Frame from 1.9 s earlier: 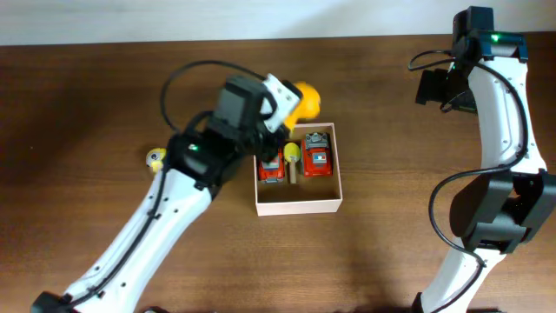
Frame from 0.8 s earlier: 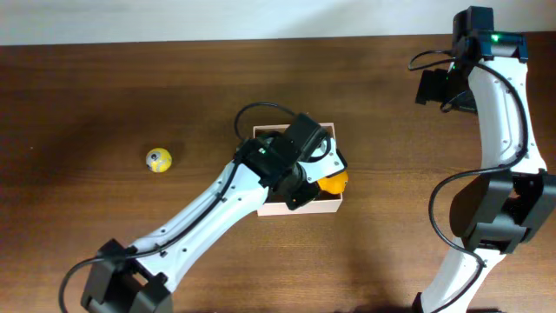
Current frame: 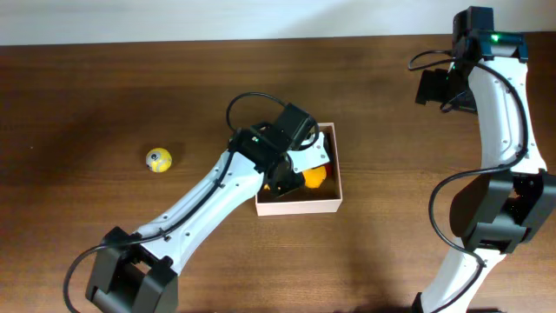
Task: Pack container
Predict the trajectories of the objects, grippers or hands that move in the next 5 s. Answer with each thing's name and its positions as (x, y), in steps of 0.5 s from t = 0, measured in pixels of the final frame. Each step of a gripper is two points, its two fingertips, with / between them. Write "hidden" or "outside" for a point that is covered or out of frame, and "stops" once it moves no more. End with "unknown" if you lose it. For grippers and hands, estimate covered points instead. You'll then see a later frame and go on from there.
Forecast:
orange toy animal: (296, 179) (303, 183) (309, 188) stops
yellow ball with eye: (158, 160) (158, 160) (158, 160) (158, 160) (158, 160) (158, 160) (158, 160) (158, 160) (160, 160) (164, 156) (166, 148)
robot's left gripper: (287, 171)/(287, 171) (300, 179)/(300, 179) (300, 168)/(311, 200) (296, 145)/(312, 185) (186, 132)/(228, 133) (157, 164)/(197, 147) (149, 175)/(186, 157) (144, 158)/(182, 148) (146, 162)/(177, 156) (156, 164)/(173, 161) (159, 165)/(174, 162)

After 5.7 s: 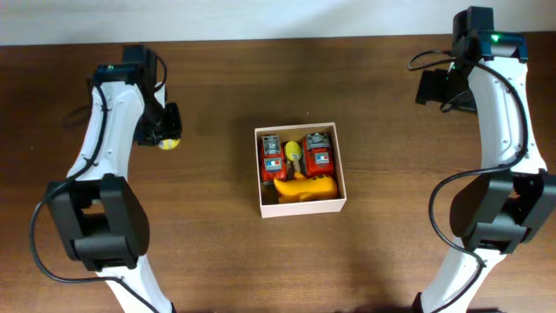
orange toy animal: (307, 189) (307, 189) (307, 189) (307, 189) (307, 189) (302, 195) (296, 204) stops
yellow ball with eye: (168, 137) (204, 150) (239, 163) (275, 177) (273, 190) (267, 196) (260, 200) stops
pale open cardboard box: (300, 170) (300, 170) (300, 170) (300, 170) (300, 170) (296, 175) (290, 183) stops
red toy truck: (318, 155) (318, 155) (318, 155) (318, 155) (318, 155) (317, 163) (316, 174) stops
yellow rattle with wooden handle: (295, 158) hidden hidden hidden hidden hidden hidden hidden (293, 171) stops
robot's left gripper: (161, 141)/(178, 138) (207, 129)/(223, 133) (263, 153)/(277, 163) (270, 173)/(284, 183) (266, 188)/(279, 198) (265, 196)/(278, 205) (256, 193)/(284, 214) (265, 174)/(293, 195) (267, 158)/(295, 182) (289, 126)/(316, 155) (321, 141)/(340, 174)

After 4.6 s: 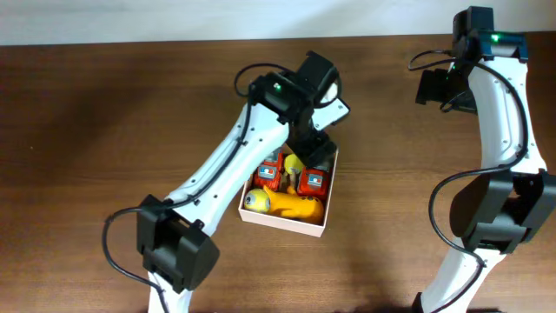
orange toy animal: (295, 205) (295, 205) (295, 205) (295, 205) (295, 205) (295, 204) (295, 196) (295, 189) (295, 186) stops
pale open cardboard box: (289, 184) (289, 184) (289, 184) (289, 184) (289, 184) (289, 183) (288, 177) (286, 171) (285, 168) stops
red toy truck with ladder: (269, 168) (269, 168) (269, 168) (269, 168) (269, 168) (269, 167) (267, 163) (264, 159) (262, 157) (259, 156) (257, 156)
red toy truck: (315, 176) (315, 176) (315, 176) (315, 176) (315, 176) (315, 174) (311, 165) (307, 157) (304, 153) stops
yellow rattle with wooden handle: (293, 171) (293, 171) (293, 171) (293, 171) (293, 171) (292, 170) (288, 165) (285, 160) (282, 157) stops
robot's left gripper: (294, 129)/(321, 158) (323, 139)/(342, 172) (329, 141)/(346, 171) (327, 147)/(344, 159) (324, 150)/(344, 157) (325, 156)/(344, 162) (325, 144)/(344, 151) (315, 135)/(334, 141) (307, 131)/(326, 136) (310, 126)/(333, 132) (251, 83)/(290, 91)

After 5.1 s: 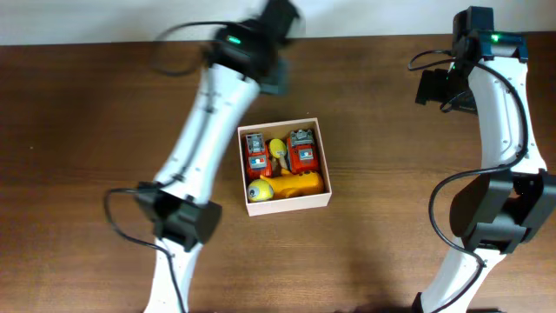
robot's left gripper: (220, 75)/(264, 80) (103, 82)/(149, 72) (102, 86)/(147, 72) (99, 100)/(145, 87) (106, 16)/outside (108, 34)/(162, 20) (102, 136)/(152, 120) (118, 189)/(164, 177) (123, 200)/(169, 189) (132, 205)/(177, 197) (134, 205)/(179, 197)

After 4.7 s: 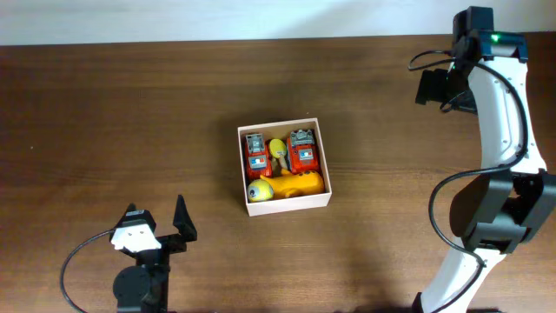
robot's right gripper: (425, 101)/(470, 110) (425, 101)/(470, 110) (425, 101)/(470, 110) (430, 74)/(481, 84) (416, 129)/(466, 136) (398, 187)/(444, 186) (390, 198)/(435, 195) (383, 202)/(427, 197) stops

